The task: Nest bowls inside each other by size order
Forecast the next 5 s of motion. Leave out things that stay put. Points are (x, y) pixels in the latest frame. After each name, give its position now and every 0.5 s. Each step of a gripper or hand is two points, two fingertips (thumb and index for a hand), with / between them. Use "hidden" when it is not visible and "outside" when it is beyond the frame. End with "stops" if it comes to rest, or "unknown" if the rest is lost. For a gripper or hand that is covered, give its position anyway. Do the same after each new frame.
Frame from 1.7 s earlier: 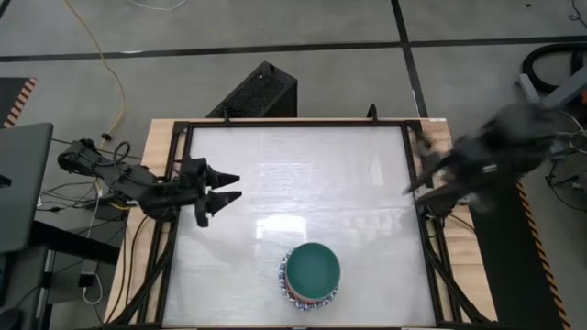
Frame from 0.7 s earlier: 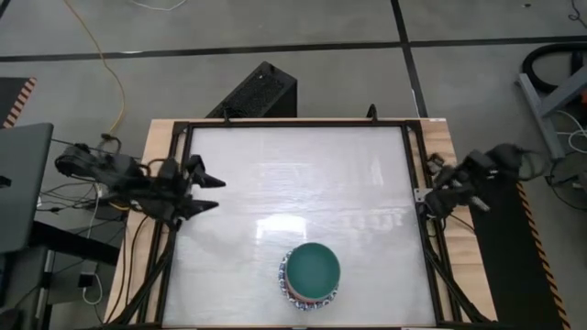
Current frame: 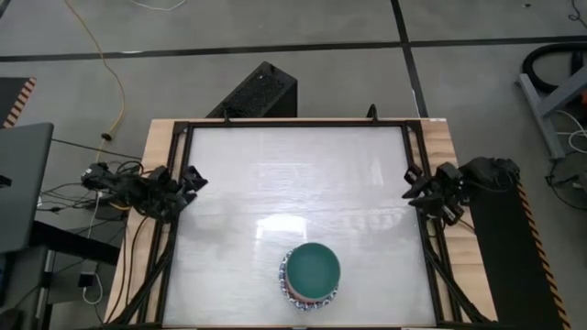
robot's left gripper: (209, 184)/(199, 197) (222, 193)/(216, 206) (225, 195)/(221, 209) (228, 195)/(226, 208) (228, 211)/(224, 226) stops
robot's right gripper: (405, 205)/(399, 198) (384, 216)/(380, 208) (374, 220)/(370, 213) (369, 209)/(367, 202) stops

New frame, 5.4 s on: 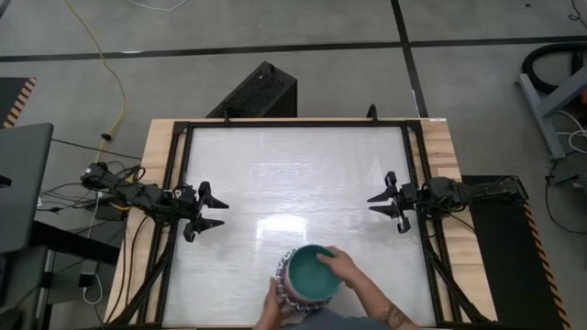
hand on the left: (290, 311)/(272, 279) (276, 283)/(262, 279) outside outside outside outside outside (28, 320)/(17, 311) stops
robot's left gripper: (229, 209)/(224, 223) (229, 209)/(224, 223) (228, 209)/(224, 223) (228, 209)/(224, 223) (227, 217)/(221, 233) (226, 223)/(219, 239) stops

